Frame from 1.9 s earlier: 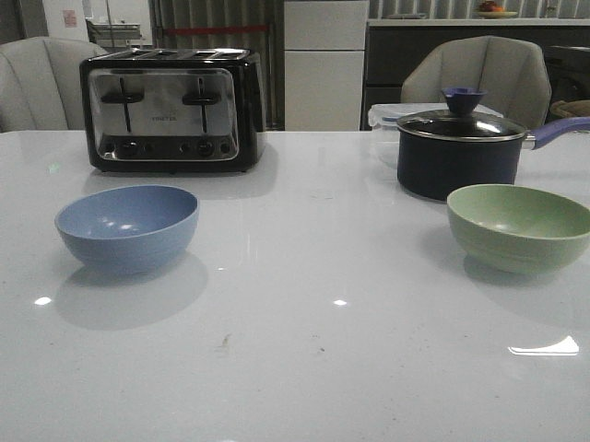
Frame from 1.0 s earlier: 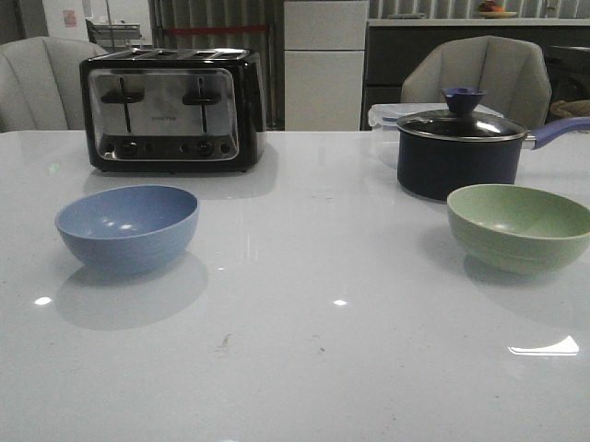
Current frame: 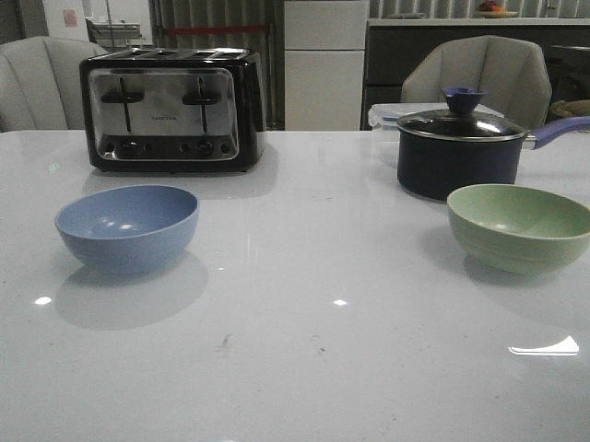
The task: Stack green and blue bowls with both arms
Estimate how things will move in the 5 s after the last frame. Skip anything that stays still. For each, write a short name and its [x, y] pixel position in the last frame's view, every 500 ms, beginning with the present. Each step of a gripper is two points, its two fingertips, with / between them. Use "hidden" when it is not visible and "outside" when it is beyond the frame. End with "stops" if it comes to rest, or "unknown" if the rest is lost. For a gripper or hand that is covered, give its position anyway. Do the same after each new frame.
green bowl: [521, 228] [521, 228] [521, 228] [521, 228] [521, 228] [522, 227] [512, 212] [397, 237] [296, 275] stops
robot's right gripper: outside outside outside outside outside [570, 219]/outside [579, 227]/outside [403, 199]/[419, 199] [343, 257]/[358, 254] [331, 181]/[367, 175] [469, 86]/[514, 80]

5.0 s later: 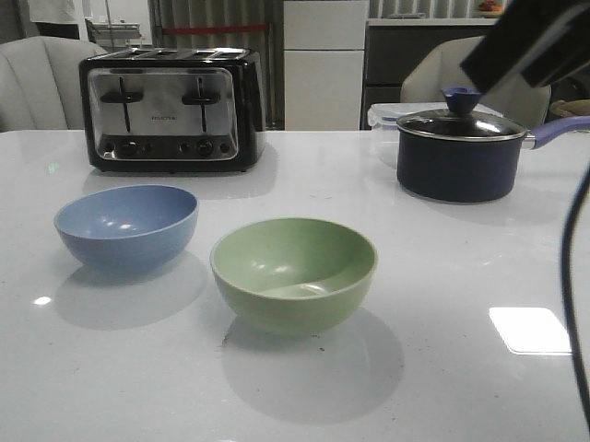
blue bowl: [127, 229] [127, 229] [127, 229] [127, 229] [127, 229] [122, 177] [169, 124] [252, 187] [294, 242] [293, 249] [293, 251]
robot's left gripper: outside outside outside outside/[62, 214] [63, 238]/[106, 234] [72, 222]/[84, 222] [104, 111]/[116, 111] [232, 173]/[243, 174] [240, 231]/[253, 234] [222, 167]/[261, 171] [21, 31]/[65, 33]
robot's right gripper: [474, 85]/[520, 78] outside outside stops

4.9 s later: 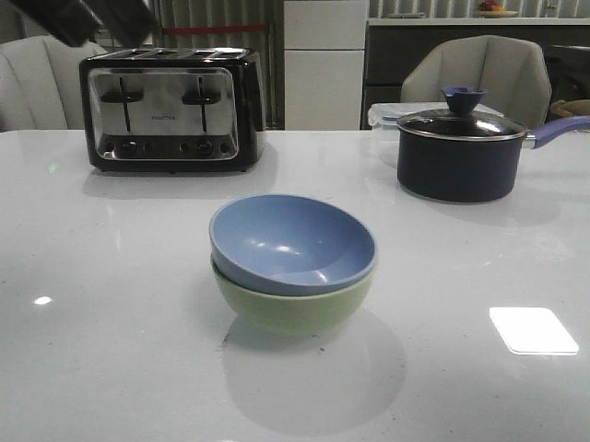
robot's left gripper: [91, 42]/[135, 44] outside outside outside outside outside outside outside stops

